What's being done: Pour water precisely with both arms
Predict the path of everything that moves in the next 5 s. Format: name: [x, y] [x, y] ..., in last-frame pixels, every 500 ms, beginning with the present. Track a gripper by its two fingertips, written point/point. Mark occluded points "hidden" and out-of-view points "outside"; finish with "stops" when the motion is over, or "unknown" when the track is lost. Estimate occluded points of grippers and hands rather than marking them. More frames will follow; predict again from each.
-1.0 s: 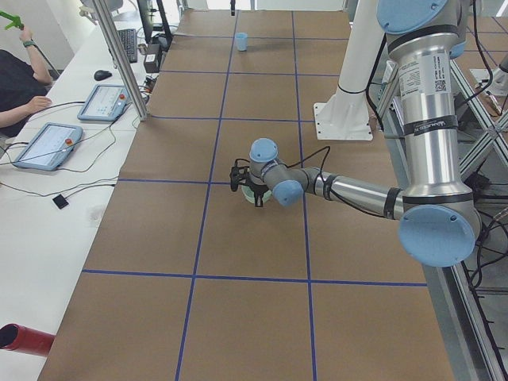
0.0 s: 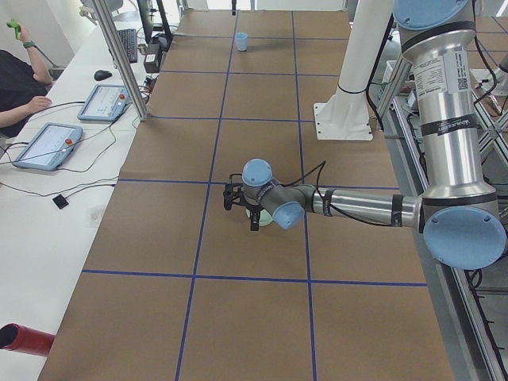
robot's left gripper: [256, 227]/[257, 207] [219, 219]/[225, 197] [187, 259]/[198, 232] [193, 290]/[205, 261] [199, 284]/[209, 256] [202, 270]/[210, 243] [205, 265]/[213, 239] [206, 264]/[214, 238] [208, 266]/[215, 239] stops
robot's right gripper: [235, 16]/[235, 8] [237, 16]/[237, 9] [241, 15]/[242, 9] [247, 14]/[248, 9] [249, 13]/[251, 8] [249, 13]/[251, 8] [247, 10]/[249, 5] [247, 6]/[250, 1] stops

